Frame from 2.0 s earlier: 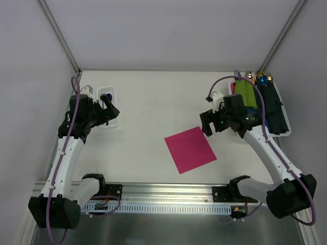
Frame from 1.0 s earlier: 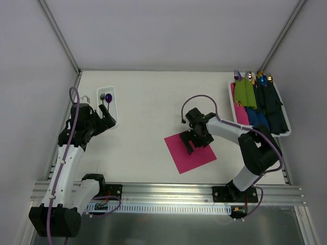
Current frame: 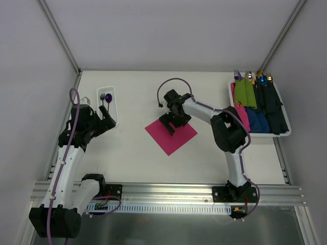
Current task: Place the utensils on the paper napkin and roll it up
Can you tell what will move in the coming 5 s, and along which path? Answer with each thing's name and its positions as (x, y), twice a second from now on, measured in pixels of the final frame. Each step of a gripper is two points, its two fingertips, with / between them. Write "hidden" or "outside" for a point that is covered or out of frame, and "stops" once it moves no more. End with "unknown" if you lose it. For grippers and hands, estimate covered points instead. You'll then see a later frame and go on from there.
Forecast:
pink paper napkin: (171, 132) (168, 129) (165, 130) stops
purple spoon: (108, 107) (108, 107) (108, 107) (108, 107) (108, 107) (109, 107) (111, 107) (111, 107) (110, 107) (109, 107) (140, 99)
robot's left gripper: (99, 131)/(115, 122) (100, 131)/(116, 123) (99, 120)/(115, 112) (104, 95)/(106, 94) (105, 103)/(108, 103) (106, 106)/(109, 105) (109, 105)/(111, 104) (110, 105)/(112, 104) (111, 106)/(113, 106) (109, 103)/(109, 102) (141, 96)/(141, 96)
robot's right gripper: (172, 135)/(183, 126) (169, 132)/(179, 124) (160, 123)/(171, 113) (178, 131)/(189, 122) (187, 131)/(199, 124) (186, 131)/(198, 125) (186, 131)/(198, 125) (186, 131)/(198, 125) (186, 131)/(198, 126) (186, 131)/(198, 126) (190, 126)/(203, 122)

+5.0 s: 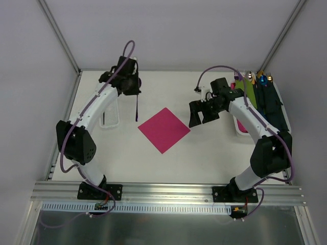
purple spoon: (137, 97) (165, 123) (168, 122) (166, 121) stops
robot's left gripper: (138, 93)/(138, 93) (167, 121)/(167, 121) (169, 118)/(170, 118) (167, 117)/(167, 117) (165, 117)/(166, 117) (165, 119)/(166, 119) (166, 117)/(167, 117) (166, 118)/(168, 118) (163, 117)/(170, 117) (119, 83)/(131, 79) (101, 100)/(106, 98)
robot's right gripper: (190, 126)/(202, 123) (194, 120)/(206, 118) stops

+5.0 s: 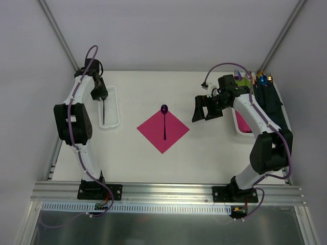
dark metal fork: (104, 108) (104, 108) (104, 107) (105, 106) (109, 105) (110, 103) (113, 91) (143, 99) (155, 93) (161, 93) (162, 89)
robot's left gripper: (101, 100)/(106, 98) (102, 96)/(106, 94) (102, 101)/(108, 100) (104, 100)/(107, 100) (108, 100)/(108, 100) (109, 99)/(109, 99) (112, 83)/(112, 82) (140, 90)/(140, 89) (152, 85)/(152, 85) (159, 84)/(159, 84) (160, 82)/(160, 82)
robot's right gripper: (193, 121)/(205, 119) (193, 121)/(205, 119) (193, 121)/(205, 120) (193, 121)/(206, 120) (193, 121)/(205, 120) (190, 119)/(202, 118) (184, 109)/(193, 111) (174, 96)/(179, 99) (164, 104)/(166, 106) (162, 105)/(164, 108) (176, 91)/(177, 95)

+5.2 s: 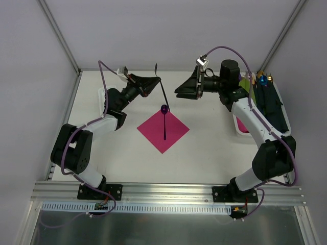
dark metal fork: (162, 87) (168, 86) (170, 85) (178, 88) (182, 94) (181, 97) (179, 99) (174, 102) (169, 104) (170, 101) (172, 98)
robot's left gripper: (160, 78)/(160, 78) (165, 75)/(165, 75) (166, 75)/(166, 74) (164, 78)/(165, 74) (171, 94)/(176, 91) (175, 98)/(181, 95) (179, 98)/(182, 96) (176, 99)/(176, 99) (170, 99)/(170, 98) (174, 98)/(174, 97) (173, 95)/(174, 94)
robot's right gripper: (175, 91)/(177, 96) (164, 100)/(164, 104) (163, 100)/(163, 100) (168, 104)/(169, 104) (180, 111)/(181, 111) (180, 113)/(181, 112) (178, 115)/(179, 115) (171, 119)/(180, 115) (175, 114)/(179, 113) (172, 118)/(174, 118) (171, 120)/(171, 120)

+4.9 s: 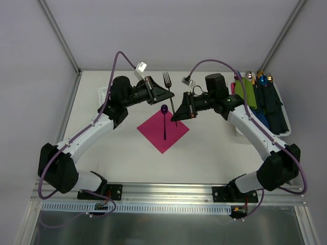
dark metal fork: (171, 99) (174, 96) (173, 97) (172, 98) (169, 99) (162, 107) (158, 120) (160, 120) (162, 121) stops
robot's left gripper: (174, 94)/(174, 94) (168, 94)/(173, 92) (170, 99)/(174, 98) (171, 98)/(174, 97) (173, 97)/(173, 97) (161, 104)/(162, 104) (158, 120)/(159, 120) (161, 119)/(162, 119) (163, 120)/(163, 120) stops
robot's right gripper: (171, 120)/(171, 120) (172, 116)/(172, 116) (171, 117)/(172, 117) (171, 118)/(171, 118) (170, 118)/(171, 118) (182, 111)/(193, 111) (189, 112)/(200, 113) stops

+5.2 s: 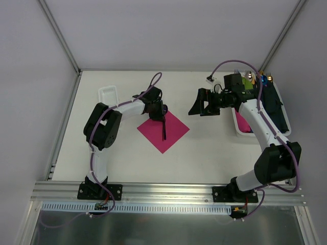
robot's left gripper: (163, 120)/(165, 120) (160, 105)/(166, 103) (134, 102)/(139, 99) (131, 106)/(135, 102) (127, 108)/(132, 104) (126, 108)/(131, 104) (125, 109)/(131, 104) (124, 120)/(133, 114) (127, 133)/(132, 129) (135, 143)/(139, 140) (146, 145)/(147, 145)
robot's right gripper: (189, 114)/(200, 115) (189, 116)/(200, 115) (175, 147)/(179, 139) (164, 155)/(166, 147) (161, 155)/(163, 148) (160, 151)/(161, 149) (162, 154)/(162, 154) (161, 146)/(161, 146) (163, 144)/(163, 144) (159, 142)/(159, 142) (160, 142)/(160, 142)

